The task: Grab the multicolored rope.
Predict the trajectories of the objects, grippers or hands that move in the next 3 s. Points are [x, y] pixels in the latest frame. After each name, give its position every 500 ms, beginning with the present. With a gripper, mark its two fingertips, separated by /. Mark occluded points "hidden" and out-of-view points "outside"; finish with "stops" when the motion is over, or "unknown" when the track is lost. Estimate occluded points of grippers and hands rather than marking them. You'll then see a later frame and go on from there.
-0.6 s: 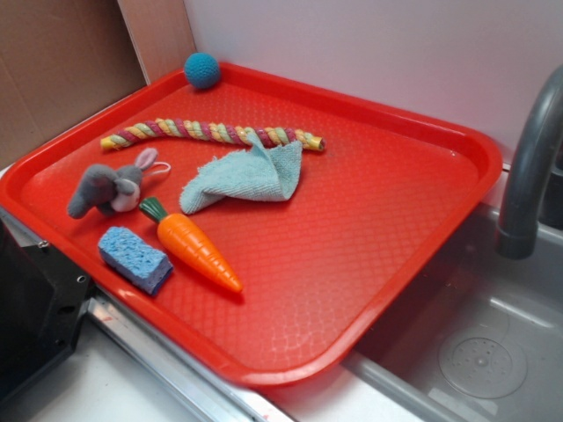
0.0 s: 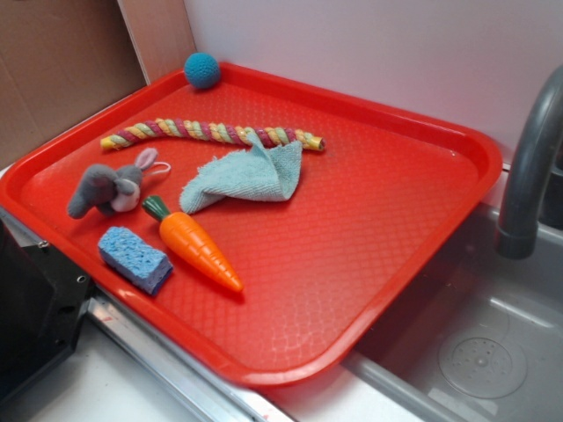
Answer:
robot's right gripper: outside [65, 12]/[70, 37] [140, 32]/[120, 66] [179, 72]/[158, 109] [209, 119]/[187, 151] [217, 133]/[204, 152] [202, 136]/[194, 151]

